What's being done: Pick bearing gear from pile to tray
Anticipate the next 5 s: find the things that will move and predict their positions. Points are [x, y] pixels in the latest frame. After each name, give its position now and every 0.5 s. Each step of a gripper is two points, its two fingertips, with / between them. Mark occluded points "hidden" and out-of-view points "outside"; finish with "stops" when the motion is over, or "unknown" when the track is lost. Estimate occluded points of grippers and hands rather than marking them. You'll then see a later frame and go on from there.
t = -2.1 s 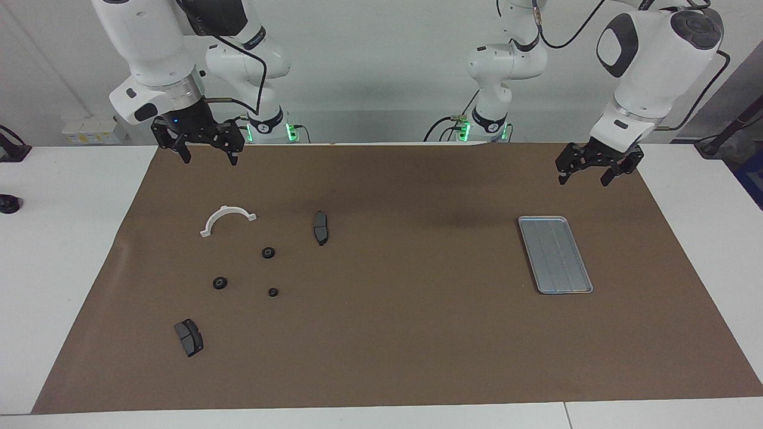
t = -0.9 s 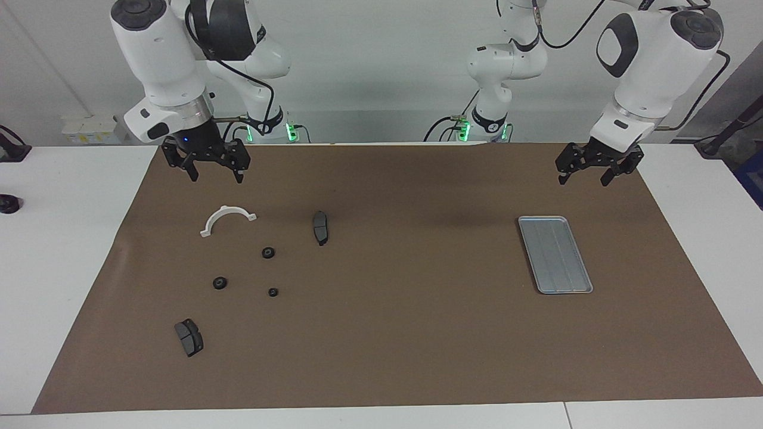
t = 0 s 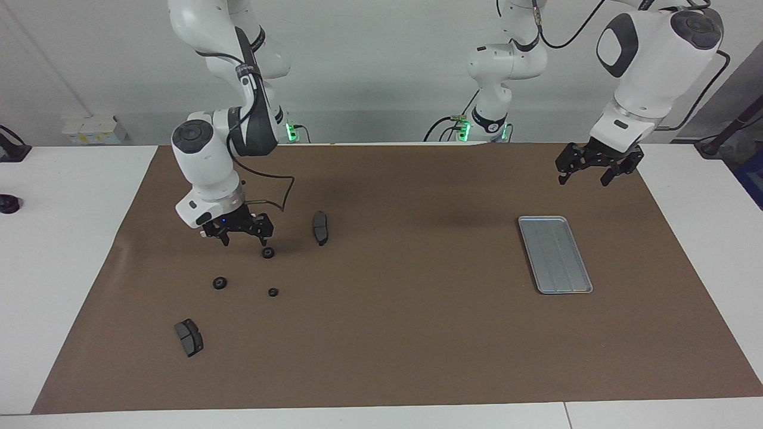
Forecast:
black bearing gear: [268, 253] [268, 253] [268, 253] [268, 253] [276, 252] [315, 248] [369, 249] [423, 250] [433, 243] [430, 249] [430, 249]
robot's left gripper: [565, 181]/[604, 181] [565, 181]/[604, 181] [565, 181]/[604, 181] [565, 181]/[604, 181] [565, 181]/[604, 181] [565, 181]/[604, 181] [565, 181]/[604, 181] [565, 181]/[604, 181] [565, 181]/[604, 181] [565, 181]/[604, 181] [541, 185]/[580, 184]
robot's right gripper: [228, 243]/[263, 243] [241, 252]/[274, 252] [253, 254]/[279, 253] [260, 256]/[278, 255] [267, 257]/[279, 256] [308, 252]/[320, 252] [376, 245]/[388, 246] [417, 255]/[430, 256] [427, 247]/[440, 247] [398, 250]/[432, 253] [322, 252]/[358, 254]

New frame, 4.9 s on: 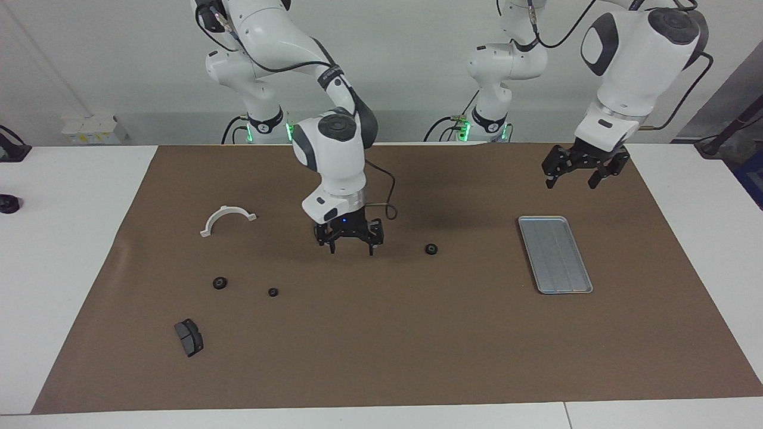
black bearing gear: [430, 249] [430, 249] [430, 249] [430, 249] [430, 249] [430, 249] [431, 250] [434, 253] [459, 261] [531, 265] [551, 254]
black bearing gear: [219, 282] [219, 282] [219, 282] [219, 282] [224, 281] [237, 278] [275, 268] [335, 252] [391, 244] [418, 242] [420, 244]
robot's left gripper: [553, 185]/[592, 184] [483, 185]/[522, 183] [425, 209]/[461, 208] [409, 240]/[442, 240] [410, 247]/[441, 246] [413, 246]/[438, 245] [421, 247]/[433, 247] [426, 249]/[436, 249] [453, 260]/[463, 259] [528, 260]/[537, 259] [548, 247]/[557, 247]
robot's right gripper: [336, 252]/[371, 253] [261, 265]/[298, 264] [215, 283]/[251, 280] [202, 286]/[237, 284] [212, 285]/[235, 284] [221, 284]/[234, 283] [271, 272]/[284, 271] [331, 255]/[343, 255] [389, 248]/[401, 248] [414, 245]/[426, 245] [400, 247]/[431, 248]

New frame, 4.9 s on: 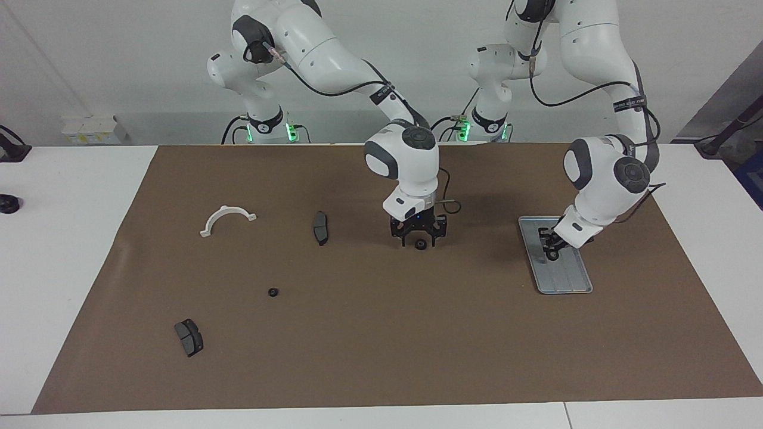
black bearing gear: [420, 244] [420, 244] [420, 244] [420, 244] [420, 244] [420, 244] [420, 244] [423, 245] [466, 261] [541, 258] [557, 239]
small black bearing gear: [273, 292] [273, 292] [273, 292] [273, 292] [273, 292] [273, 292] [273, 292] [302, 281] [355, 261] [409, 238] [411, 240]
robot's left gripper: [547, 249]/[556, 250] [544, 245]/[559, 246] [520, 251]/[547, 252] [446, 247]/[472, 247] [414, 253]/[439, 253] [409, 250]/[431, 251] [412, 246]/[427, 247] [416, 246]/[427, 246] [461, 263]/[473, 261] [538, 258]/[550, 257] [553, 239]/[565, 240]
robot's right gripper: [405, 245]/[431, 245] [350, 268]/[385, 270] [273, 293]/[310, 294] [254, 299]/[289, 299] [262, 293]/[293, 293] [270, 294]/[282, 294] [268, 295]/[277, 295] [297, 283]/[306, 283] [350, 263]/[359, 263] [405, 241]/[414, 241] [403, 241]/[419, 240]

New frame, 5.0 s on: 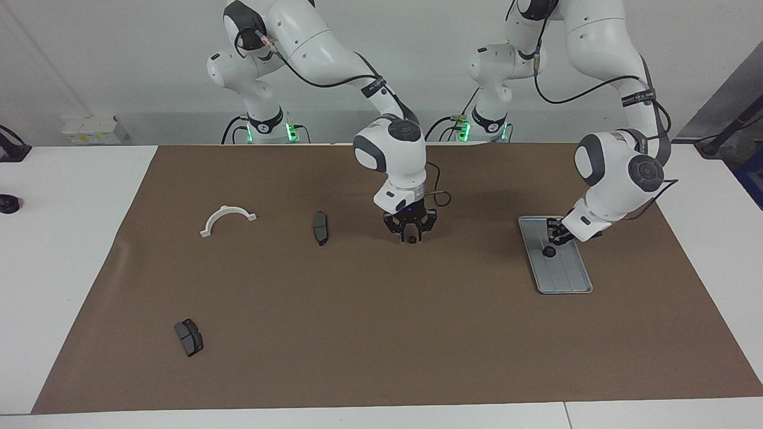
small black bearing gear: [411, 240] [411, 240] [411, 240] [411, 240] [411, 240] [411, 240] [412, 240] [420, 243] [467, 259] [540, 265] [548, 268]
robot's left gripper: [553, 239]/[565, 241] [549, 234]/[569, 237] [510, 244]/[543, 246] [426, 241]/[458, 241] [407, 246]/[434, 247] [405, 242]/[423, 243] [409, 240]/[418, 241] [412, 242]/[420, 243] [467, 265]/[476, 264] [541, 267]/[549, 266] [541, 267]/[560, 266]
robot's right gripper: [404, 241]/[419, 240] [356, 248]/[391, 251] [275, 232]/[313, 236] [200, 191]/[242, 196] [178, 169]/[221, 172] [181, 164]/[224, 167] stops

